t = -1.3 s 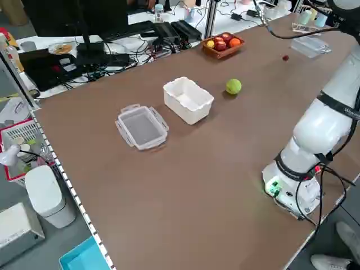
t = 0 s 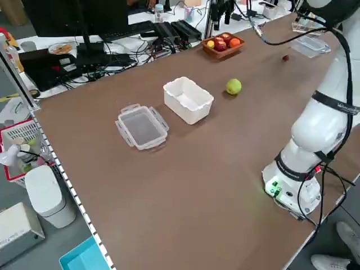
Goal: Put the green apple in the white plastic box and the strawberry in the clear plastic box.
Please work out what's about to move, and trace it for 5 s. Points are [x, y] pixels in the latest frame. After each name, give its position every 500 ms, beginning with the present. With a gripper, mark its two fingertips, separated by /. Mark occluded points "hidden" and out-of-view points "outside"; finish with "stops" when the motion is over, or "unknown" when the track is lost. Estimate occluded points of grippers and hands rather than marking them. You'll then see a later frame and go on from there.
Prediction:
green apple: [233, 86] [233, 86] [233, 86] [233, 86] [233, 86] [231, 85] [216, 82] [202, 79] [192, 86] [187, 93] [184, 97]
black robot gripper: [217, 30]/[227, 24] [224, 48]/[227, 43] [231, 69]/[233, 63] [234, 81]/[235, 74] [235, 88]/[233, 78] [233, 93]/[229, 81] [219, 89]/[215, 78] [204, 86]/[200, 74] [194, 93]/[190, 82] [192, 78]/[191, 69] [191, 69]/[191, 61]

